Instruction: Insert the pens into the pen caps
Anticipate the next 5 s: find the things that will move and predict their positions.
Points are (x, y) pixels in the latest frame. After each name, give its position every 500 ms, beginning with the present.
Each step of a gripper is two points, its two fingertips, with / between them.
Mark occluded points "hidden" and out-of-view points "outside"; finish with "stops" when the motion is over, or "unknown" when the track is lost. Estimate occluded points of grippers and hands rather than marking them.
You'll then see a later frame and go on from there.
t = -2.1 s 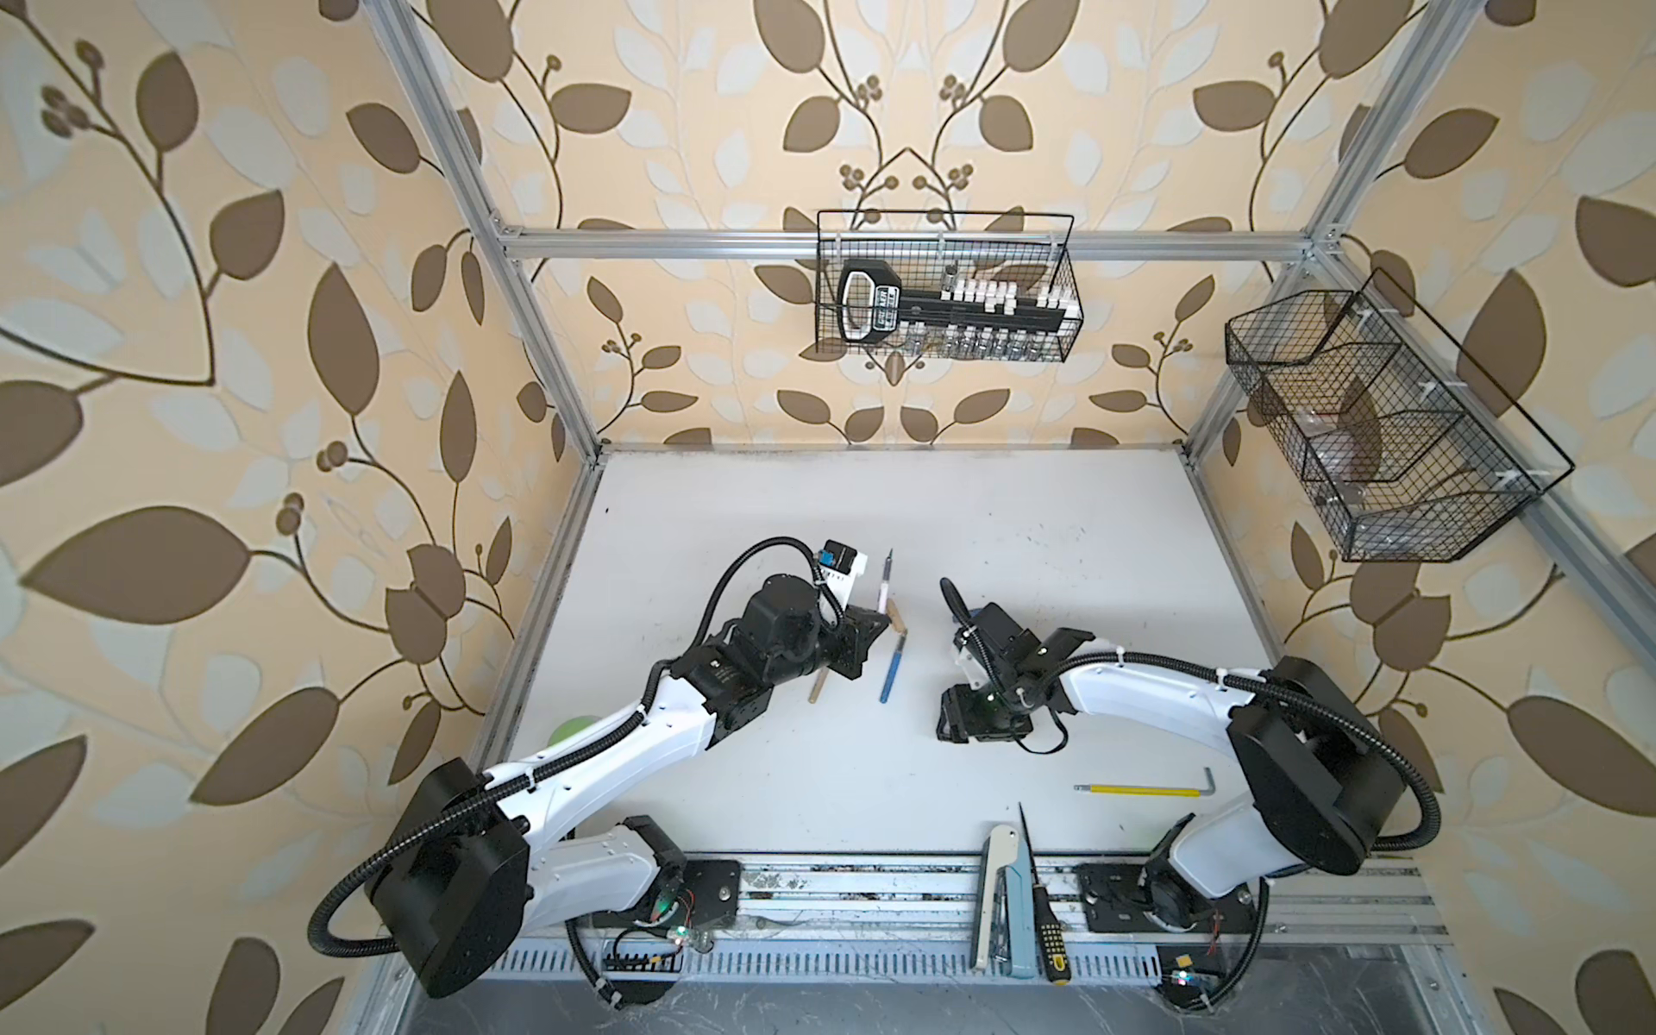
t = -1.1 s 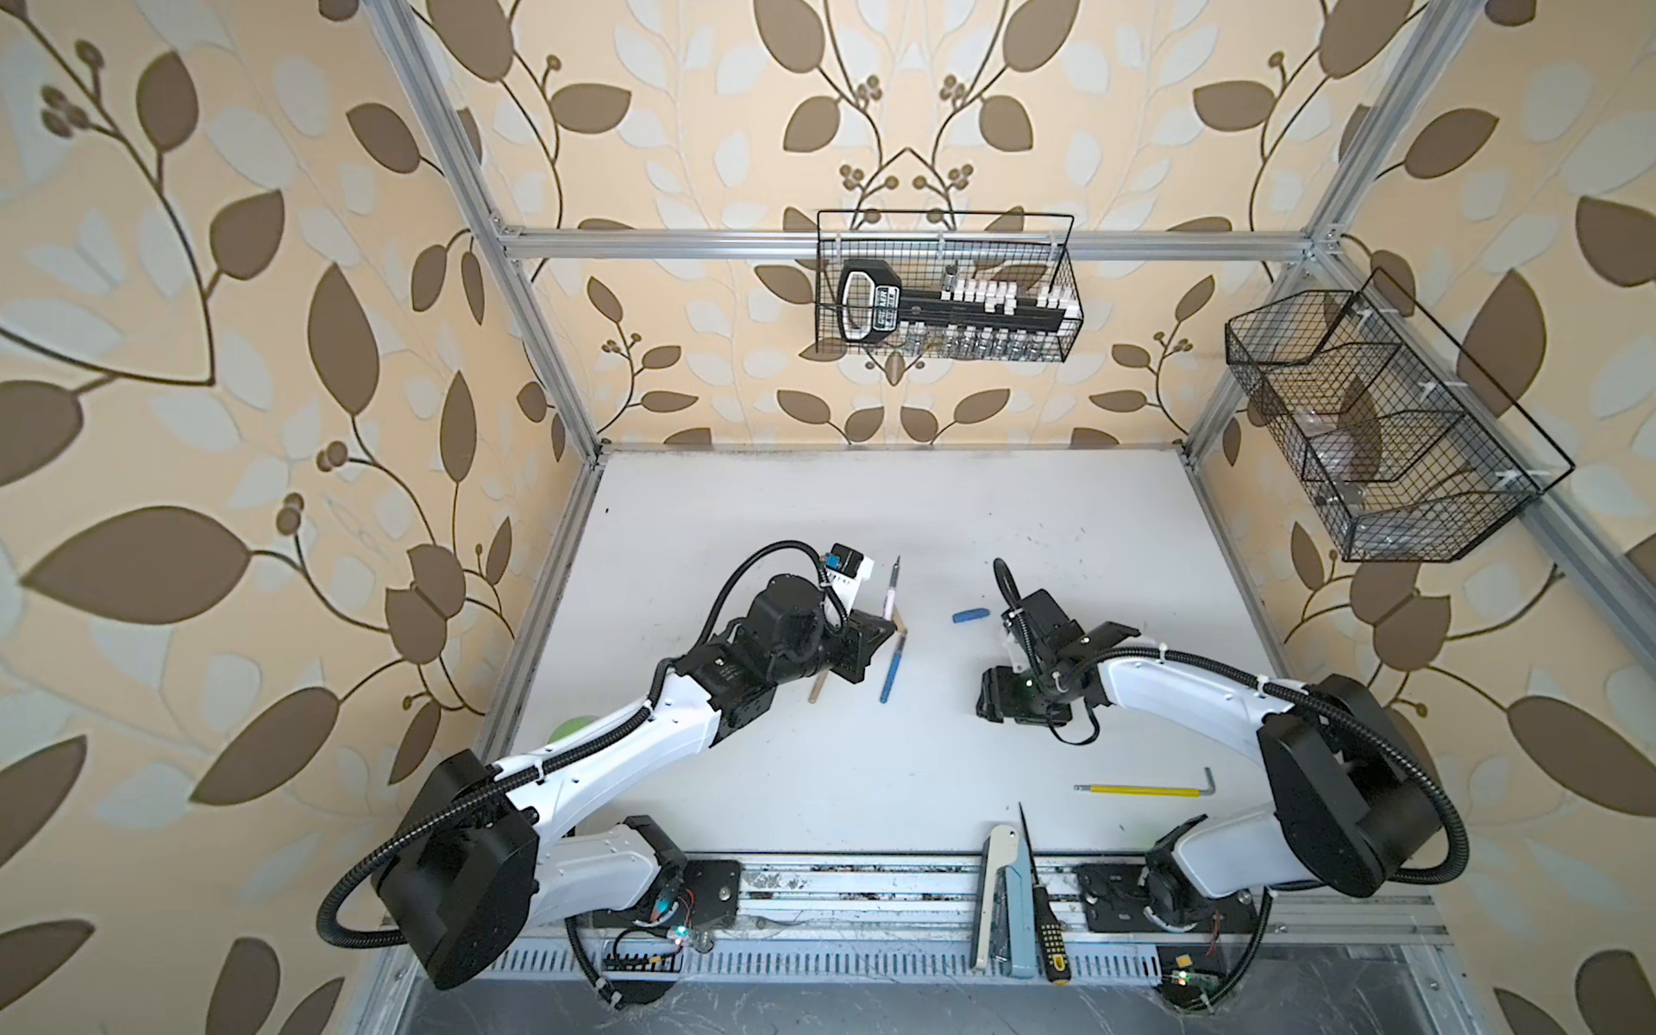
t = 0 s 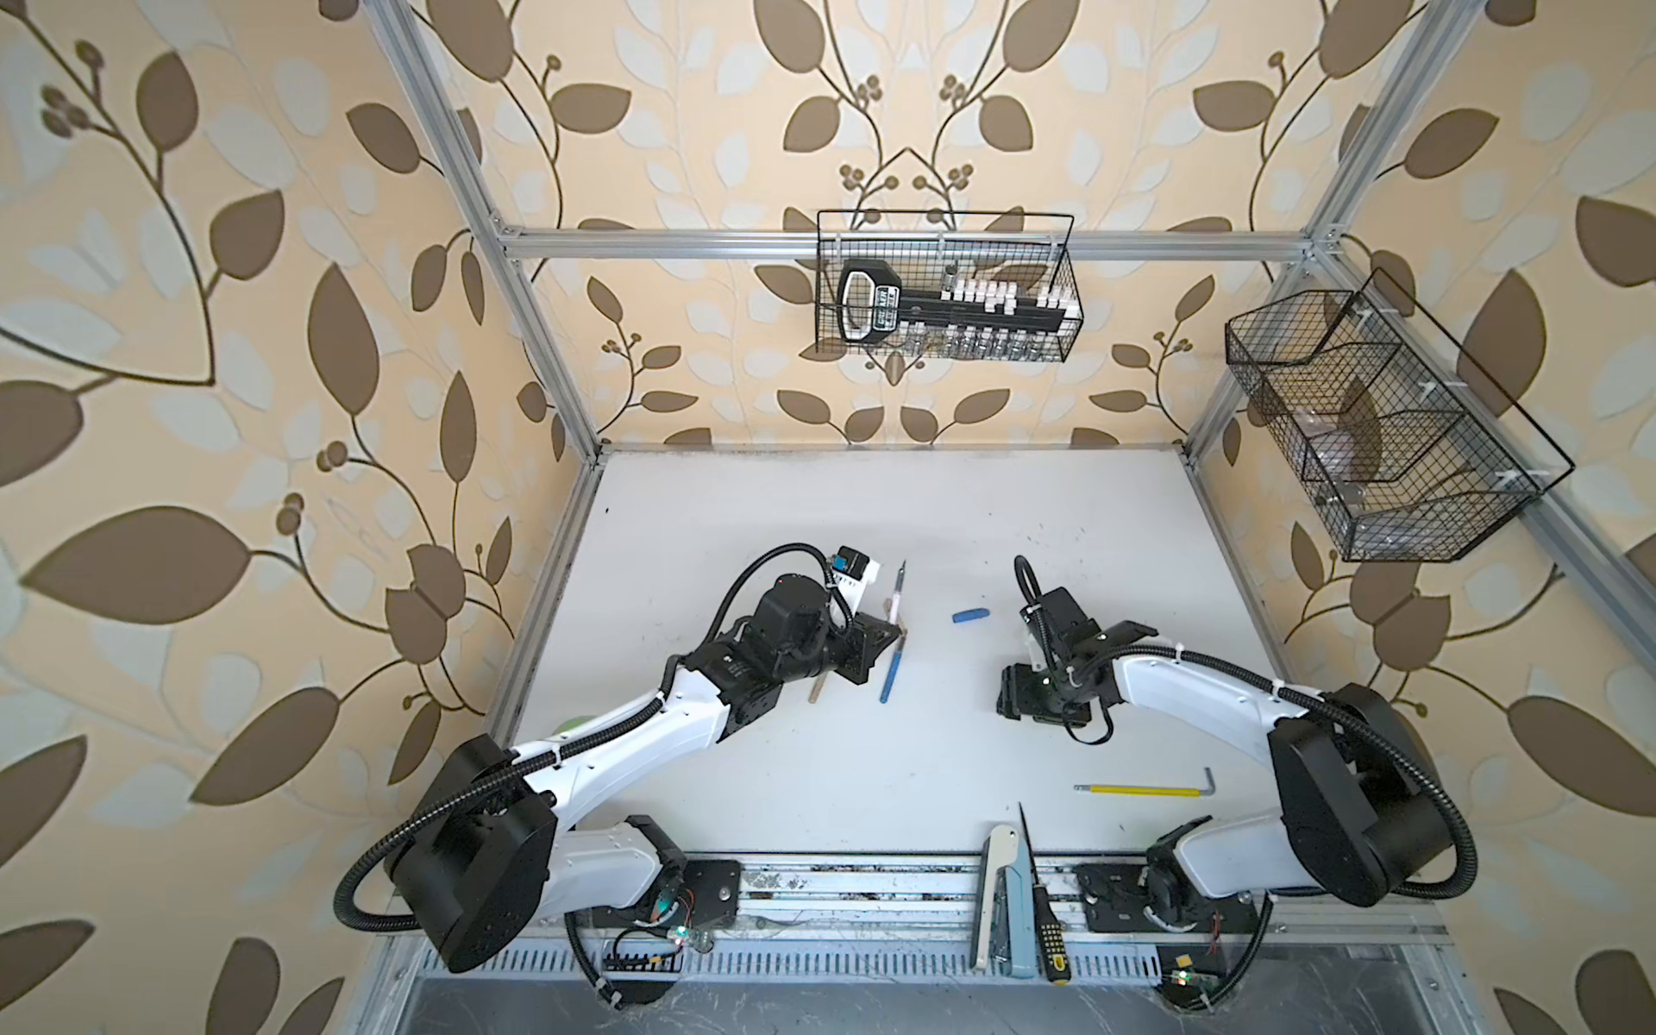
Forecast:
pink pen: (895, 600) (895, 600) (900, 603) (908, 608) (937, 631) (960, 650) stops
pink pen cap: hidden (1027, 693) (1030, 696) (1027, 693) (1009, 630) (992, 579) (984, 578) (982, 583) (982, 590) (979, 596) (970, 623)
left gripper: (895, 629)/(898, 637) (895, 629)/(898, 637) (898, 629)/(900, 637) (908, 637)/(911, 644) (934, 658)/(937, 666) (955, 676)/(958, 683) stops
right gripper: (1007, 675)/(999, 712) (996, 652)/(991, 688) (1007, 662)/(1012, 693) (1007, 678)/(1012, 688) (996, 622)/(1000, 632) (987, 576)/(989, 587) (979, 573)/(981, 583) (977, 578)/(980, 588) (977, 585)/(979, 595) stops

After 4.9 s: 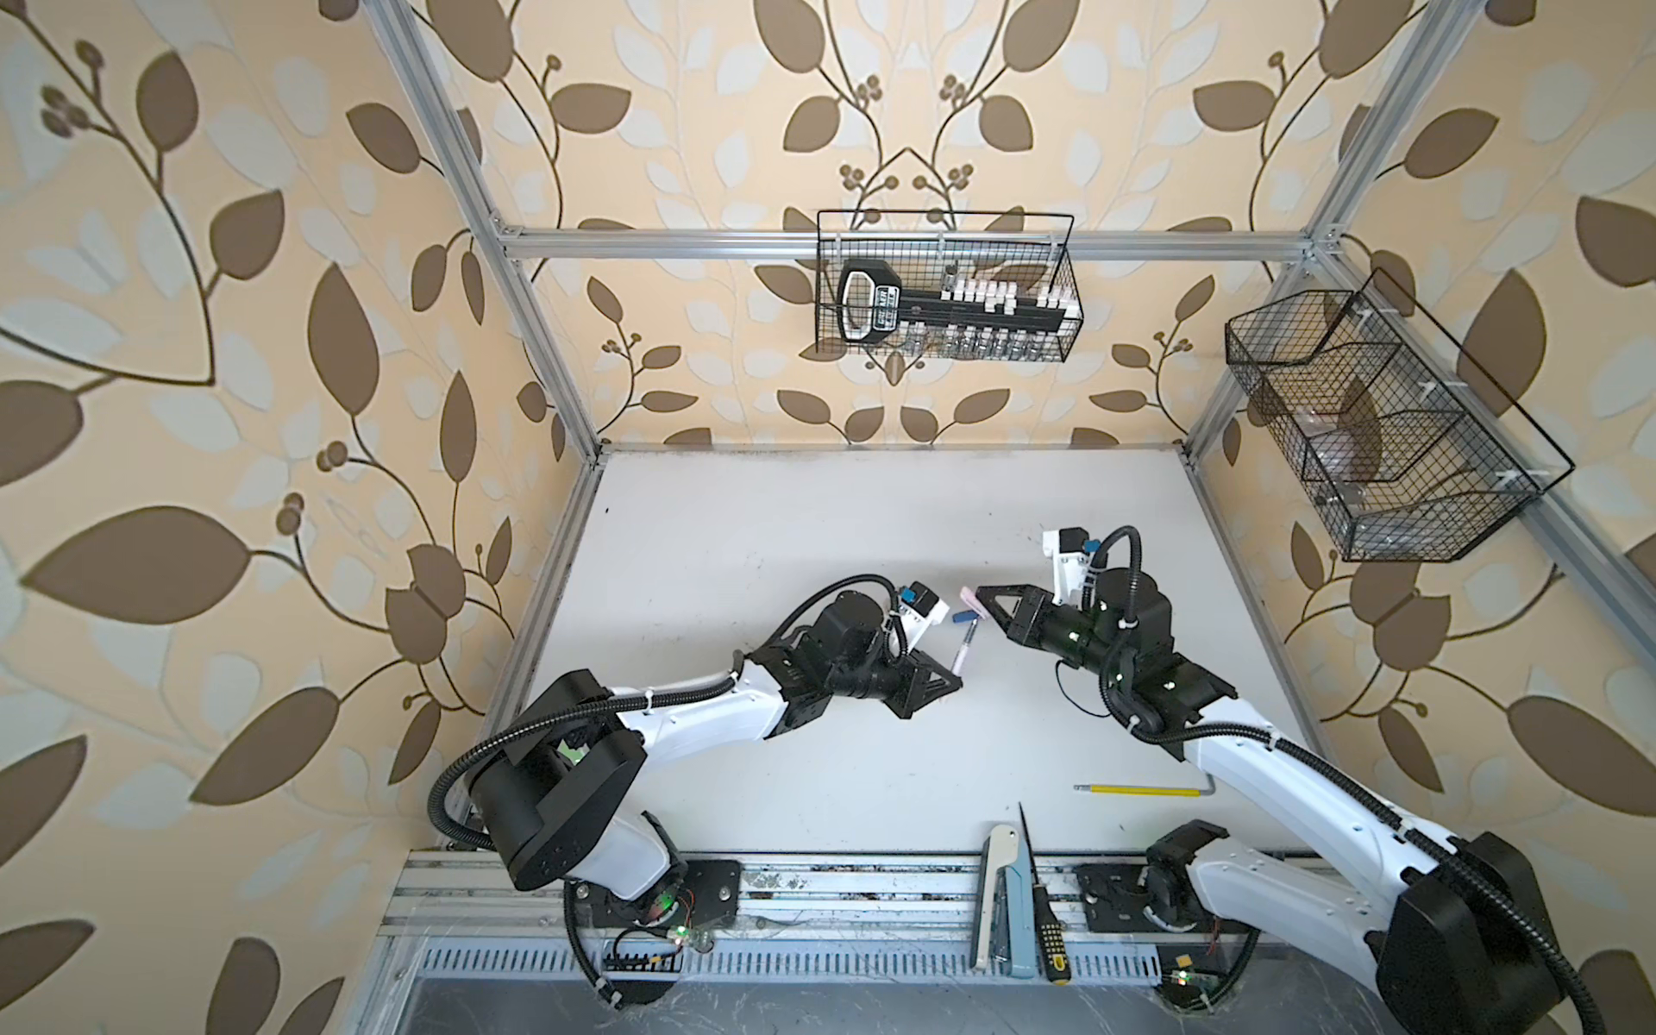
pink pen: (963, 652) (955, 631) (877, 584) (855, 574) (850, 576) (851, 581) (855, 582) (861, 582) (865, 582) (869, 582) (893, 606)
pink pen cap: (973, 600) (960, 712) (956, 761) hidden hidden hidden (955, 745) (957, 747) (959, 751) (960, 753) hidden
left gripper: (957, 678)/(960, 686) (950, 657)/(952, 665) (878, 612)/(881, 620) (858, 603)/(861, 611) (852, 605)/(855, 613) (853, 608)/(856, 615) (858, 608)/(861, 616) (863, 608)/(866, 616) (866, 608)/(869, 616) (869, 611)/(872, 618) (892, 633)/(894, 641)
right gripper: (976, 590)/(978, 598) (1004, 611)/(1007, 621) (965, 680)/(961, 709) (939, 729)/(936, 764) (920, 754)/(915, 794) (932, 725)/(927, 768) (926, 696)/(921, 736) (926, 701)/(929, 740) (932, 719)/(940, 748) (939, 740)/(944, 750) (963, 670)/(967, 678)

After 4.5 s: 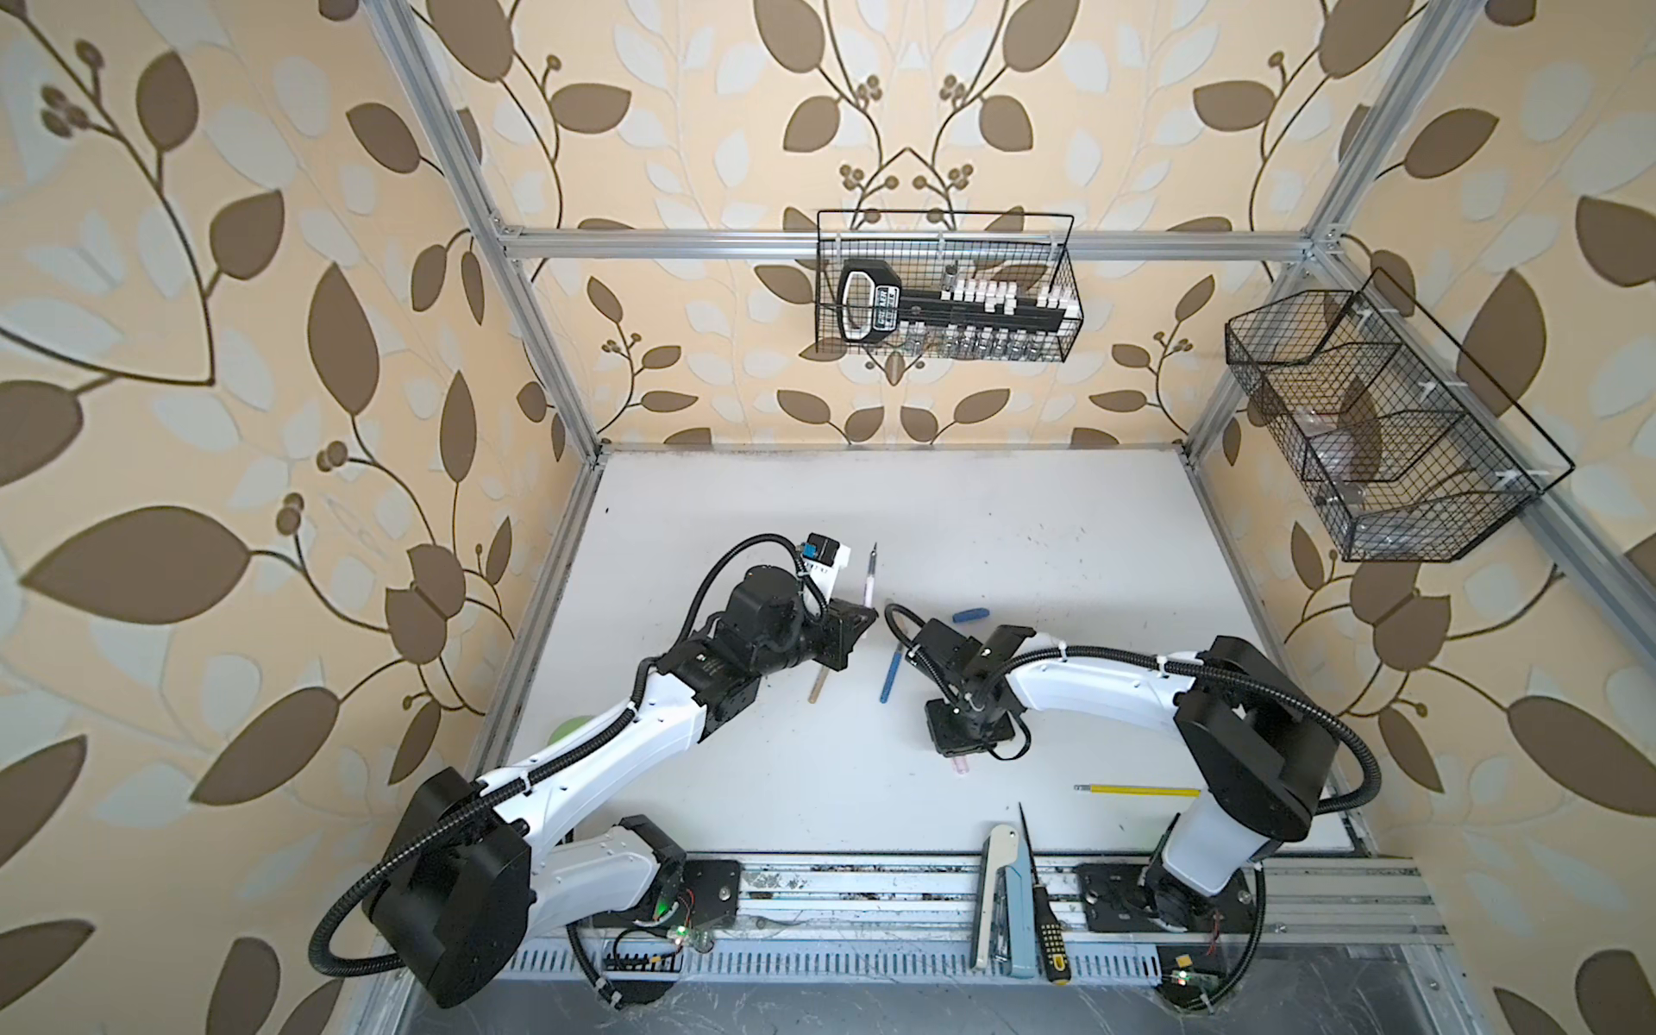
pink pen: (869, 582) (893, 606) (913, 622) (931, 632) (948, 643) (955, 647) (955, 647) (956, 639) (957, 629) stops
pink pen cap: (960, 753) hidden hidden hidden (976, 577) stops
left gripper: (869, 611)/(872, 618) (892, 633)/(894, 641) (910, 648)/(913, 656) (927, 658)/(929, 666) (943, 669)/(946, 676) (950, 673)/(952, 681) (950, 673)/(952, 681) (950, 665)/(953, 673) (951, 655)/(954, 663) stops
right gripper: (939, 740)/(944, 750) (963, 670)/(967, 678) (973, 627)/(976, 635) (973, 603)/(976, 612) (973, 579)/(976, 589) (972, 574)/(975, 585) (971, 583)/(973, 593) (973, 582)/(984, 603) (977, 580)/(997, 613) (978, 573)/(1006, 617) (956, 573)/(985, 607)

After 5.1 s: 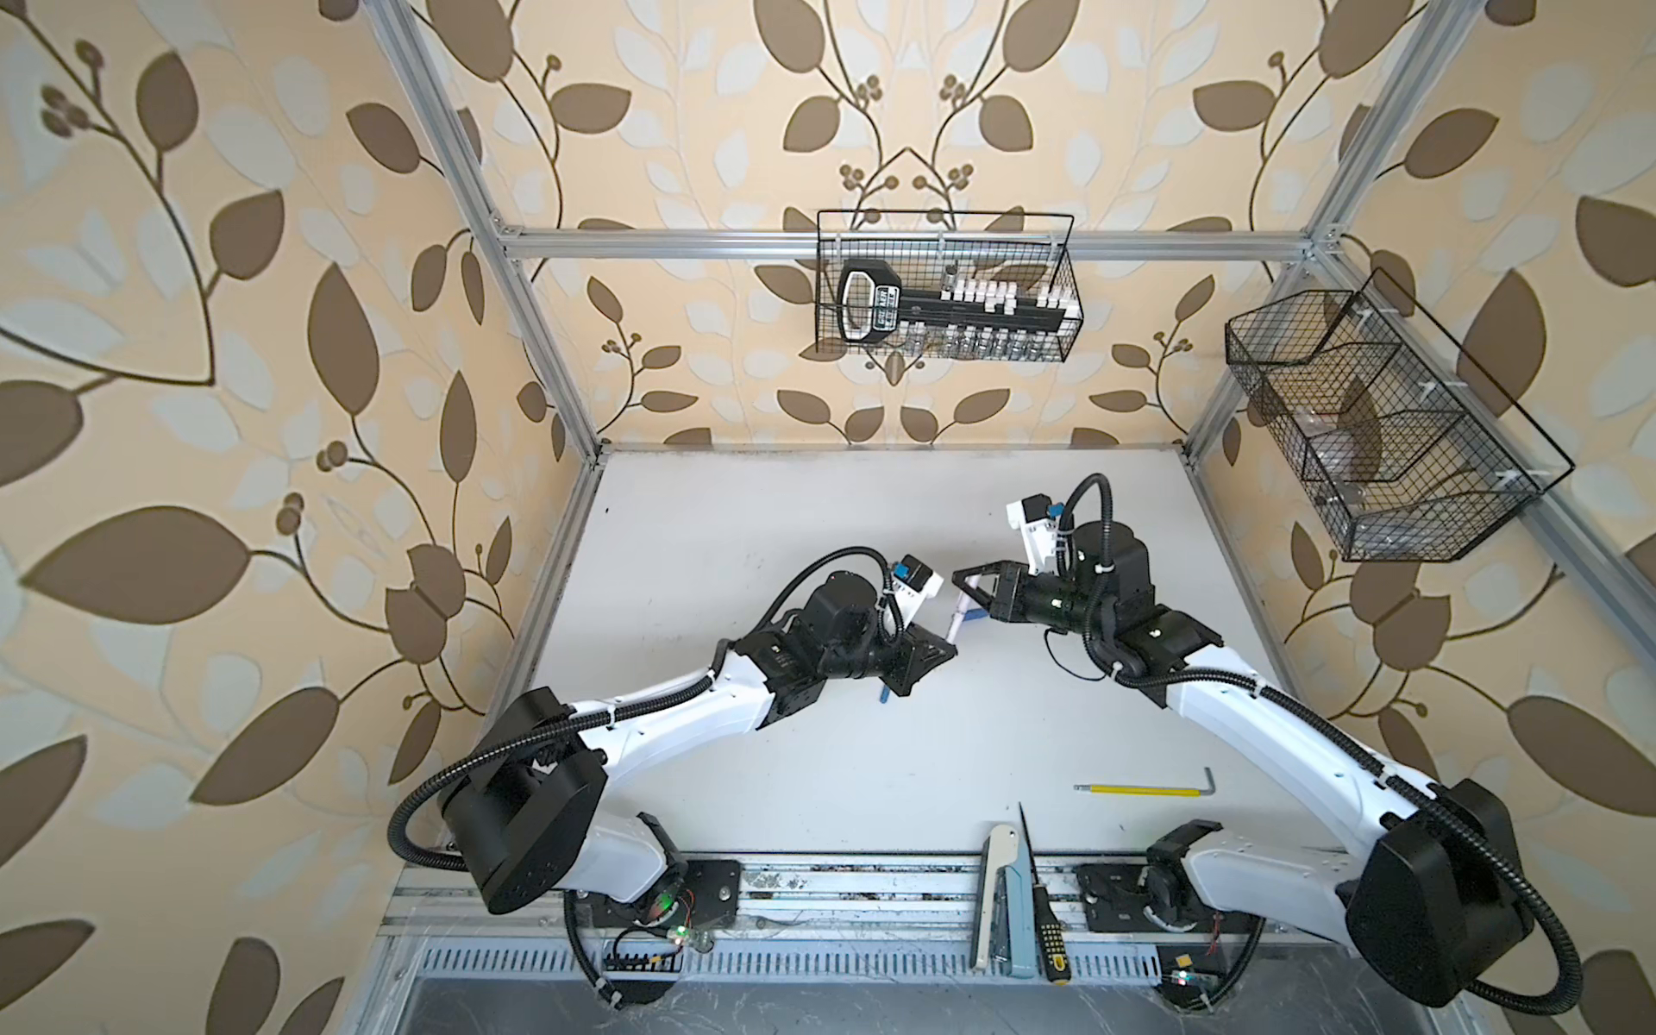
pink pen: (957, 618) (973, 593) (976, 564) (977, 550) (1001, 569) (1043, 620) (1056, 630) (1050, 631) (1043, 629) (1043, 629) hidden
pink pen cap: (968, 587) (981, 567) (983, 538) (986, 526) (1008, 542) (1045, 592) (1056, 602) (1055, 602) (1051, 600) (1051, 600) hidden
blue pen: (893, 668) (893, 668) (893, 668) (893, 668) (893, 668) (893, 668) (893, 668) hidden hidden (913, 652) (930, 640)
left gripper: (952, 647)/(955, 655) (965, 621)/(968, 629) (968, 587)/(970, 595) (969, 576)/(972, 584) (984, 583)/(984, 594) (964, 596)/(956, 619) (906, 655)/(913, 674) (881, 683)/(895, 694) (888, 683)/(896, 689) (901, 674)/(906, 681) (921, 659)/(926, 667)
right gripper: (952, 574)/(981, 605) (968, 551)/(988, 582) (976, 523)/(988, 549) (975, 511)/(984, 528) (993, 528)/(998, 538) (1035, 571)/(1040, 582) (1046, 579)/(1051, 591) (1049, 564)/(1049, 586) (1046, 551)/(1044, 581) (1029, 581)/(1039, 608) (982, 611)/(1002, 639)

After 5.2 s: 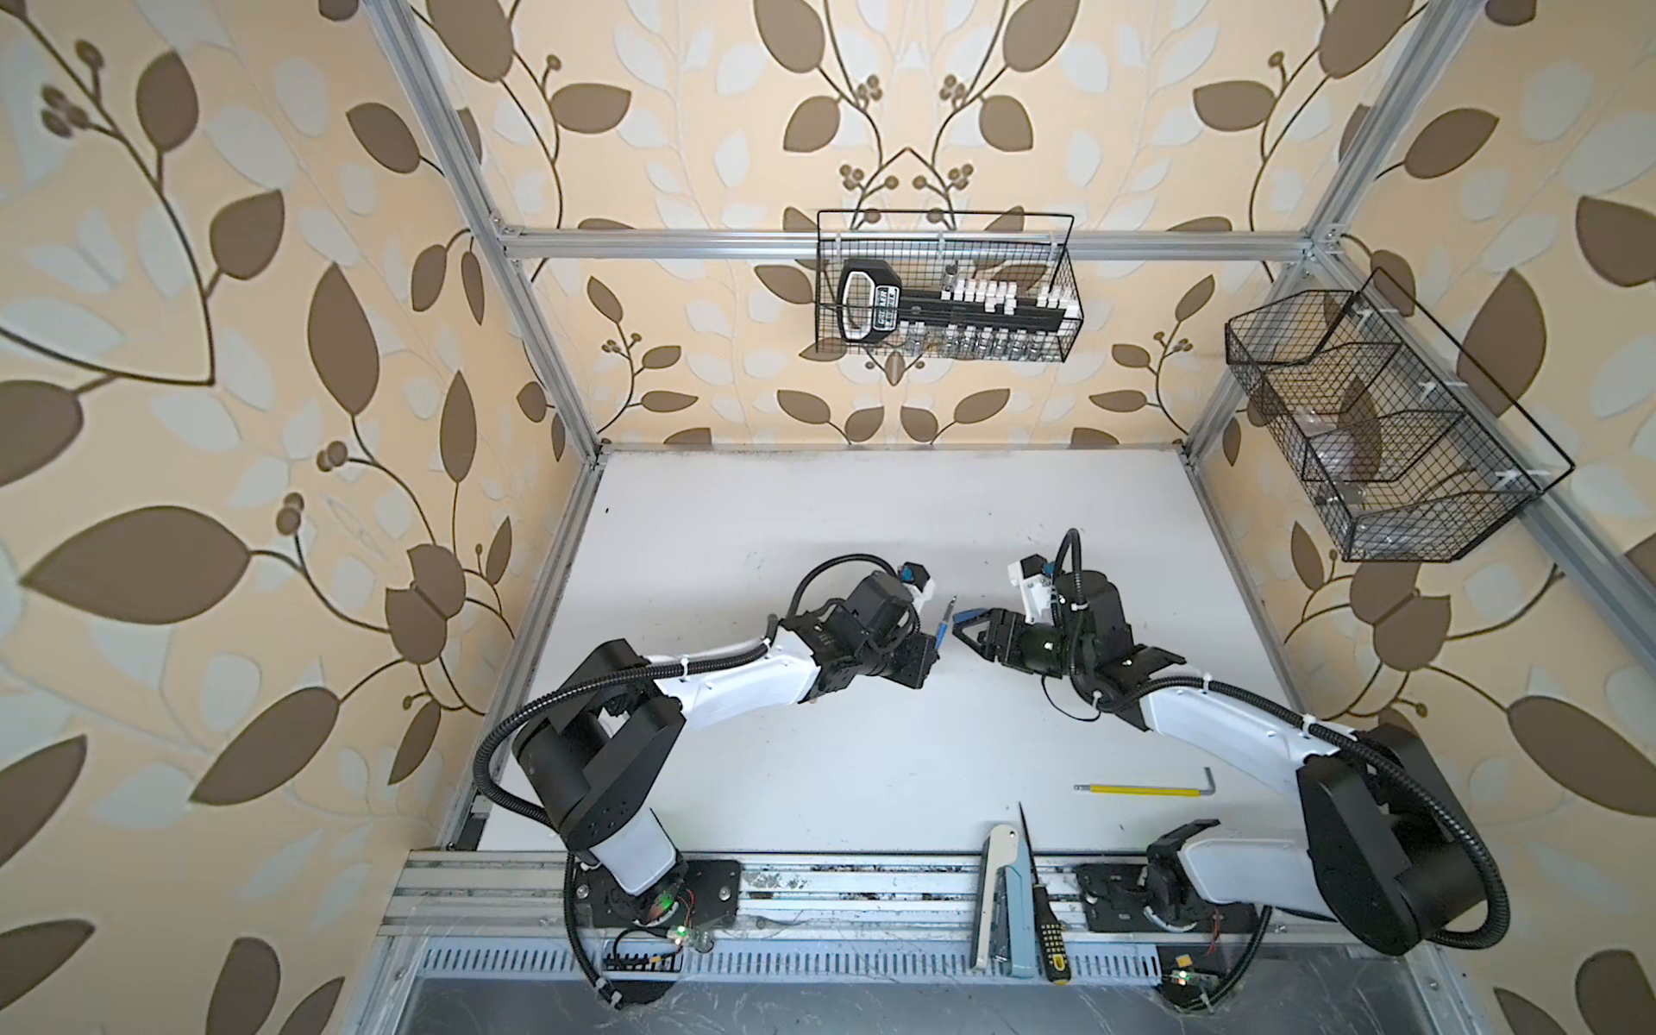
blue pen: (942, 631) (945, 635) (944, 629) (943, 625) (937, 622) (924, 618) (908, 614) stops
right gripper: (955, 624)/(978, 652) (940, 615)/(961, 641) (937, 609)/(952, 629) (935, 604)/(947, 621) (944, 604)/(955, 621) (968, 608)/(981, 629) (968, 607)/(956, 630) (959, 586)/(948, 609) (949, 590)/(951, 608) (953, 597)/(958, 611) (961, 603)/(965, 615)

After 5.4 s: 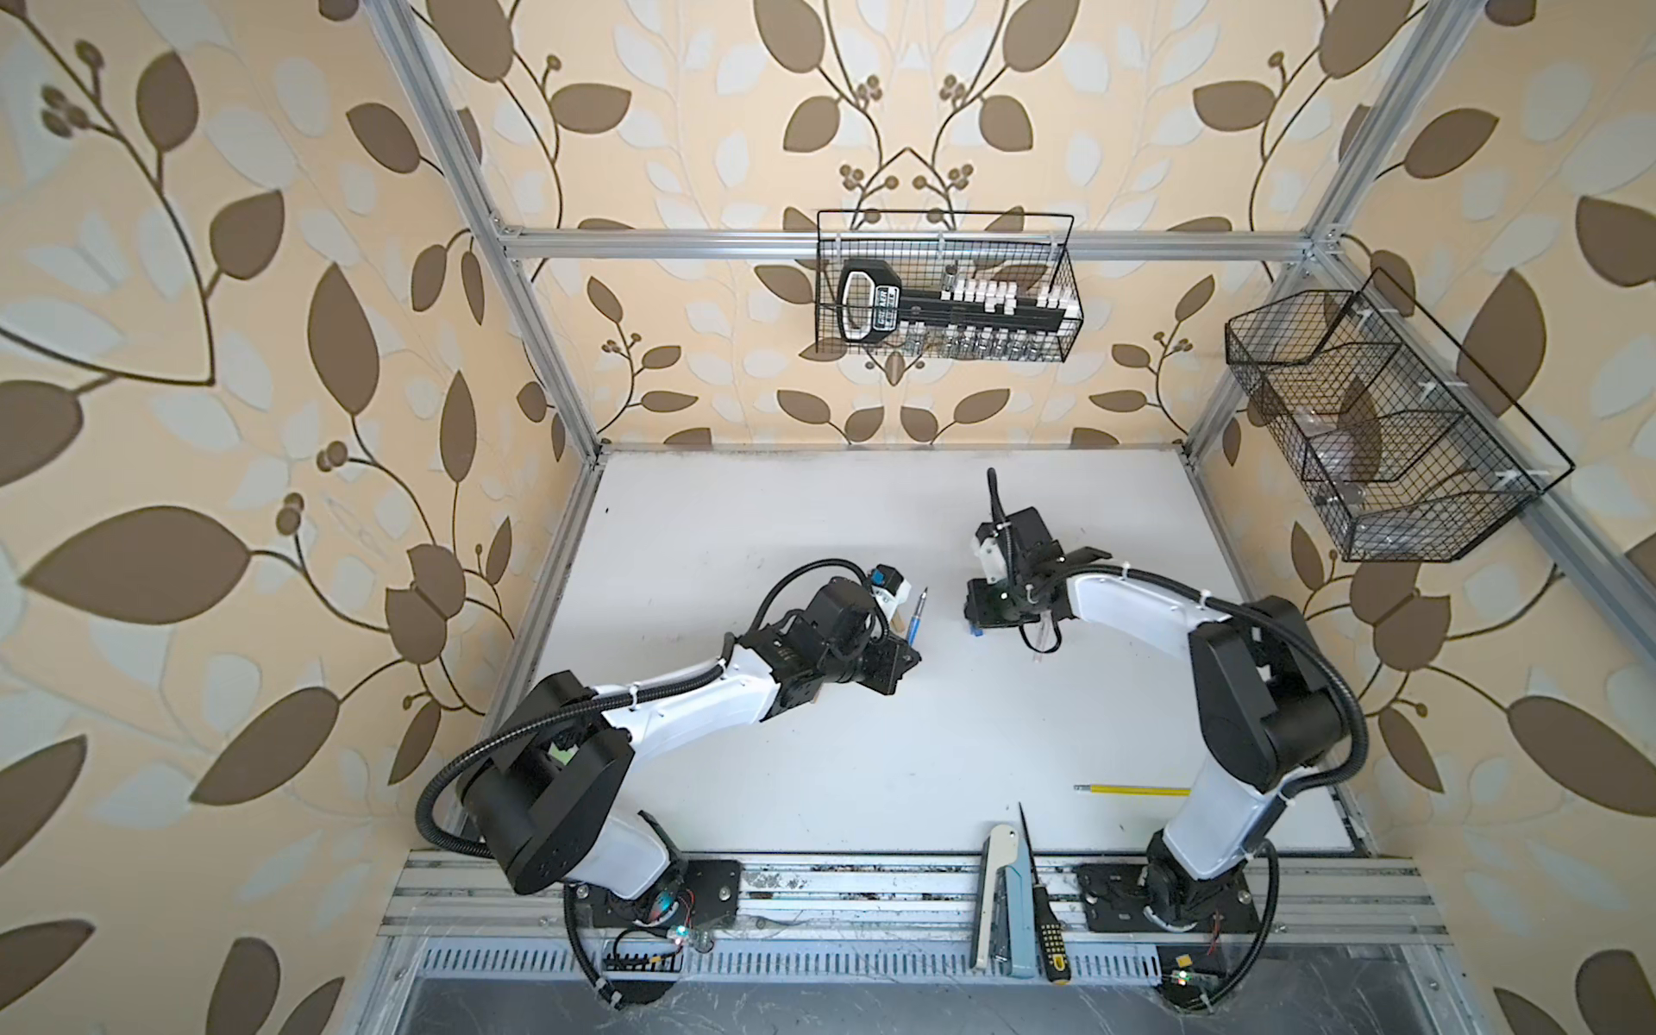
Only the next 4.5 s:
blue pen: (913, 624) (926, 626) (939, 628) stops
blue pen cap: (976, 621) (972, 598) (969, 576) (967, 574) (965, 587) (972, 577) (969, 564) stops
left gripper: (916, 652)/(919, 660) (928, 654)/(930, 662) (940, 656)/(942, 664) stops
right gripper: (968, 608)/(970, 618) (967, 587)/(970, 597) (966, 565)/(970, 575) (964, 564)/(969, 574) (963, 577)/(968, 587) (969, 566)/(974, 577) (966, 555)/(971, 565) stops

